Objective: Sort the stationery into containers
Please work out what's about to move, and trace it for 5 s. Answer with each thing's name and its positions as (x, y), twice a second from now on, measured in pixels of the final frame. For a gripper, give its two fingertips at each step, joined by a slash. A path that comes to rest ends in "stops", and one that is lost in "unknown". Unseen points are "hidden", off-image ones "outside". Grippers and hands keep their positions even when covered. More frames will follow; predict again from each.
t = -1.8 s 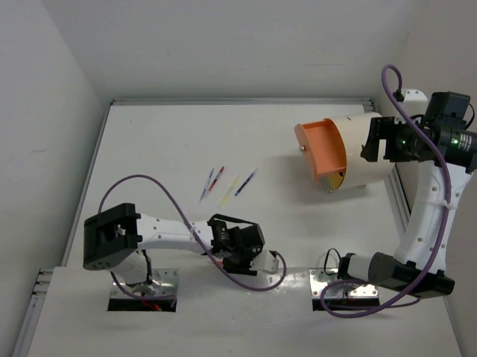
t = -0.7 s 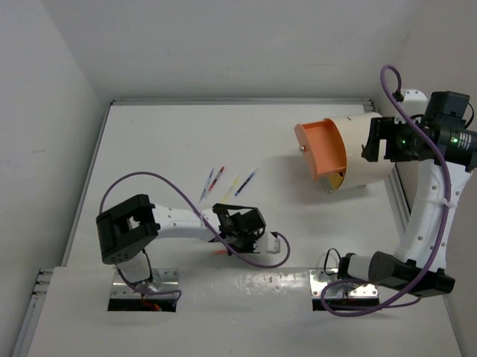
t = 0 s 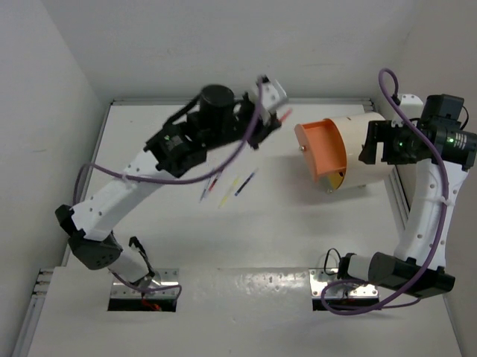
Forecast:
orange highlighter: (274, 126) (307, 122) (330, 120) (329, 129) (329, 134) hidden hidden hidden hidden hidden hidden
dark blue pen: (246, 182) (246, 182) (246, 182) (246, 182) (246, 182) (246, 182) (246, 182) (246, 182) (246, 180) (276, 106) (317, 104)
robot's left gripper: (278, 123)/(280, 125) (321, 96)/(323, 96) (331, 109)/(333, 109) (329, 117)/(331, 118) (320, 120)/(338, 123) (253, 123)/(267, 133) (245, 185)/(253, 193) (246, 174)/(254, 181) (247, 180)/(248, 181) (265, 104)/(267, 105) (319, 100)/(321, 101)
robot's right gripper: (362, 157)/(387, 157) (361, 156)/(386, 157) (360, 156)/(385, 157) (360, 155)/(385, 156) (360, 155)/(385, 156) (360, 155)/(384, 156) (359, 155)/(384, 156) (359, 155)/(384, 156) (360, 153)/(385, 154) (360, 152)/(385, 153) (358, 143)/(382, 146)

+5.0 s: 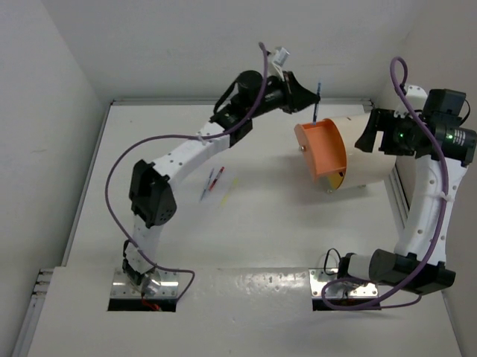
dark blue pen: (317, 102) (320, 137) hidden hidden hidden hidden hidden hidden hidden hidden hidden
yellow highlighter: (229, 191) (229, 191) (229, 191) (229, 191) (229, 191) (230, 190) (234, 153) (242, 112) (250, 110) (260, 116) (285, 124)
robot's left gripper: (317, 96)/(318, 97) (331, 121)/(335, 121) (319, 116)/(328, 118) (222, 133)/(230, 138) (219, 193)/(228, 198) (224, 192)/(230, 195) (230, 177)/(231, 178) (240, 105)/(240, 106) (250, 114)/(251, 114) (250, 115)/(255, 117) (200, 111)/(221, 116)
robot's right gripper: (358, 144)/(382, 146) (358, 142)/(382, 145) (357, 142)/(381, 145) (353, 127)/(376, 128) (342, 113)/(362, 115) (325, 116)/(346, 115) (299, 108)/(318, 104) (256, 102)/(271, 99) (244, 101)/(255, 100) (254, 100)/(254, 100) (328, 102)/(328, 102)

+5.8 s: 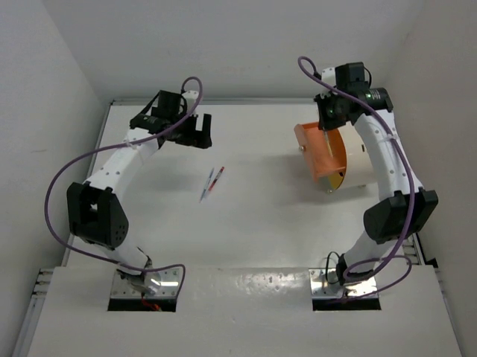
yellow highlighter: (326, 137) (321, 151) (318, 155) stops
light blue pen: (207, 184) (207, 184) (207, 184) (207, 184) (206, 158) (223, 111) (250, 118) (253, 115) (257, 115) (266, 117) (283, 119)
robot's left gripper: (187, 138)/(210, 143) (185, 150)/(208, 154) (202, 165)/(215, 170) (205, 175)/(212, 177) (204, 160)/(205, 160) (234, 91)/(234, 91) (252, 104)/(252, 104) (255, 98)/(255, 98) (255, 98)/(255, 99) (245, 97)/(248, 95) (230, 96)/(236, 93)
robot's right gripper: (323, 126)/(323, 126) (315, 128)/(331, 123) (316, 112)/(331, 108) (315, 118)/(331, 114) (307, 120)/(320, 116) (271, 118)/(282, 113) (252, 116)/(261, 110) (251, 114)/(256, 111) (252, 112)/(252, 112) (263, 114)/(263, 114) (281, 115)/(281, 115)

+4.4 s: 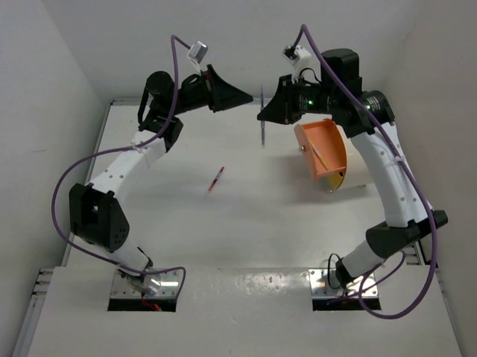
light blue pen: (262, 116) (278, 119) (299, 118) (328, 109) (330, 129) (326, 137) (322, 145) (318, 150) stops
red pen: (215, 181) (215, 181) (215, 181) (215, 181) (215, 181) (215, 181) (215, 181) (215, 181) (214, 180) (218, 163) (231, 124)
robot's left gripper: (248, 98)/(250, 96) (234, 95)/(239, 91) (216, 101)/(227, 99) (198, 112)/(216, 113) (191, 125)/(212, 128) (191, 136)/(211, 139) (191, 146)/(211, 148) (203, 166)/(220, 173) (204, 179)/(213, 183) (211, 181)/(212, 182) (232, 122)/(233, 122)
robot's right gripper: (260, 115)/(260, 114) (275, 116)/(275, 116) (297, 115)/(297, 115) (328, 105)/(328, 105) (328, 126)/(328, 126) (323, 135)/(325, 134) (321, 133)/(332, 129) (325, 114)/(339, 110) (326, 115)/(339, 111) (324, 117)/(338, 114) (307, 118)/(315, 115)

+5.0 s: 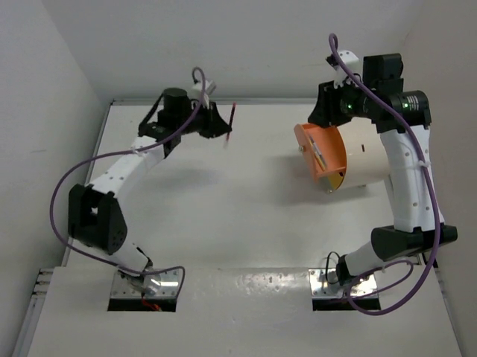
red pen: (230, 125) (252, 114) (261, 121) (265, 124) (295, 118) (327, 118) (329, 139) (321, 149) stops
robot's left gripper: (230, 128)/(231, 129) (254, 119)/(254, 119) (260, 123)/(260, 123) (264, 125)/(264, 126) (238, 112)/(247, 116) (231, 117)/(242, 122) (224, 123)/(238, 127) (215, 125)/(233, 129) (190, 114)/(211, 119) (212, 136)/(228, 144) (269, 139)/(281, 147)
robot's right gripper: (309, 118)/(318, 115) (279, 107)/(284, 104) (266, 105)/(270, 105) (264, 106)/(265, 106) (299, 96)/(299, 96) (333, 107)/(333, 107) (324, 124)/(324, 124) (316, 134)/(333, 126) (331, 98)/(357, 92) (366, 111)/(378, 110) (369, 132)/(379, 132)

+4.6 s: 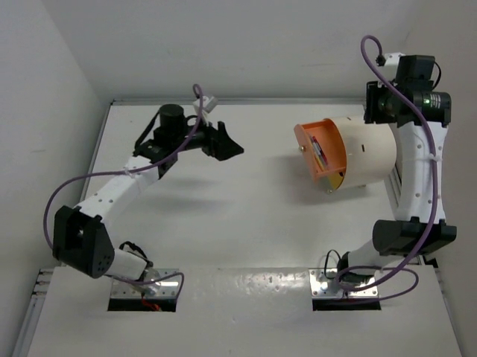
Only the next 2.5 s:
red pen: (320, 151) (320, 151) (320, 151) (327, 150) (335, 148) hidden
orange drawer: (321, 148) (321, 148) (321, 148) (328, 147) (337, 145) (341, 144)
robot's left gripper: (228, 139)/(242, 148) (278, 138)/(289, 145) (296, 140)/(299, 141) (311, 140)/(313, 141) (323, 136)/(327, 138) (330, 146)/(335, 149)
robot's right gripper: (368, 116)/(378, 116) (367, 135)/(376, 134) (362, 141)/(367, 141) (356, 151)/(360, 150) (351, 164)/(354, 164) (349, 165)/(351, 165)

